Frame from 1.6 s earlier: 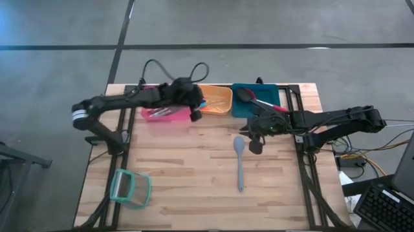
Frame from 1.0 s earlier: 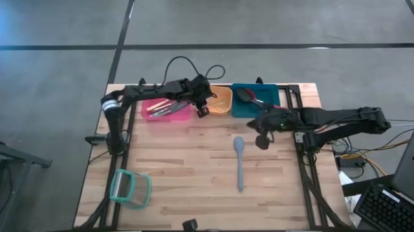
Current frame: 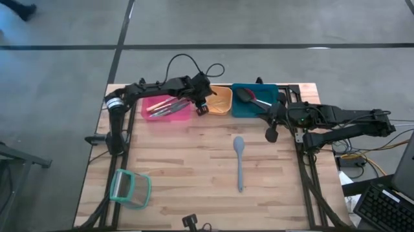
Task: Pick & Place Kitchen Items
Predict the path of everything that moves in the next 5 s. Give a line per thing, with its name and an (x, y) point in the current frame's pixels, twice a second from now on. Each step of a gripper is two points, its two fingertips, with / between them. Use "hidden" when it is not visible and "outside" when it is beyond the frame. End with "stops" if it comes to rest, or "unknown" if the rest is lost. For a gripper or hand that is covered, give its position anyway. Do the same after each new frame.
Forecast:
robot's left gripper: (204, 101)/(205, 101) (204, 106)/(204, 107) (203, 101)/(205, 107) (202, 94)/(204, 100) (204, 112)/(205, 119) (189, 112)/(191, 119) (182, 110)/(184, 118) stops
robot's right gripper: (255, 115)/(255, 114) (255, 115)/(256, 114) (256, 115)/(256, 115) (255, 116)/(255, 115) (246, 131)/(246, 131) (239, 163)/(240, 163) (242, 188)/(243, 187) (230, 190)/(239, 187) (232, 189)/(244, 184) (235, 189)/(243, 186) (239, 186)/(242, 185)

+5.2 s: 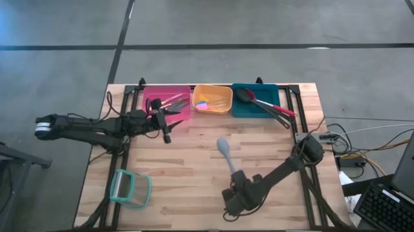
light blue serving spoon: (230, 162) (237, 155) (244, 148) (248, 136) (256, 121) (261, 112) (261, 108) (258, 103) stops
robot's right gripper: (239, 187)/(241, 186) (243, 187)/(246, 185) (252, 178)/(255, 177) (261, 163)/(264, 161) (272, 144)/(274, 142) (281, 133)/(282, 131) (286, 124)/(287, 122) (276, 117)/(277, 114) (275, 114)/(276, 111) (276, 117)/(277, 115) (275, 118)/(280, 111)

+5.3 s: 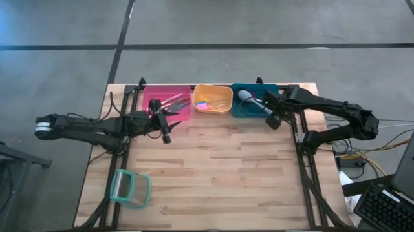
robot's left gripper: (179, 114)/(181, 121) (179, 114)/(181, 121) (179, 114)/(181, 121) (179, 114)/(181, 121) (179, 114)/(181, 121) (179, 114)/(181, 121) (179, 114)/(181, 121) (179, 114)/(181, 121) (179, 114)/(181, 121) (179, 114)/(181, 121) (170, 120)/(171, 126)
robot's right gripper: (276, 117)/(283, 109) (270, 117)/(275, 111) (272, 120)/(273, 120) (264, 125)/(264, 125) (254, 132)/(254, 131) (249, 128)/(249, 128) (254, 132)/(254, 132) (259, 132)/(259, 131) stops

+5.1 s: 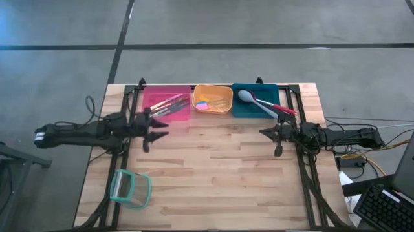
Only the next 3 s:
robot's left gripper: (169, 125)/(169, 132) (164, 133)/(163, 140) stops

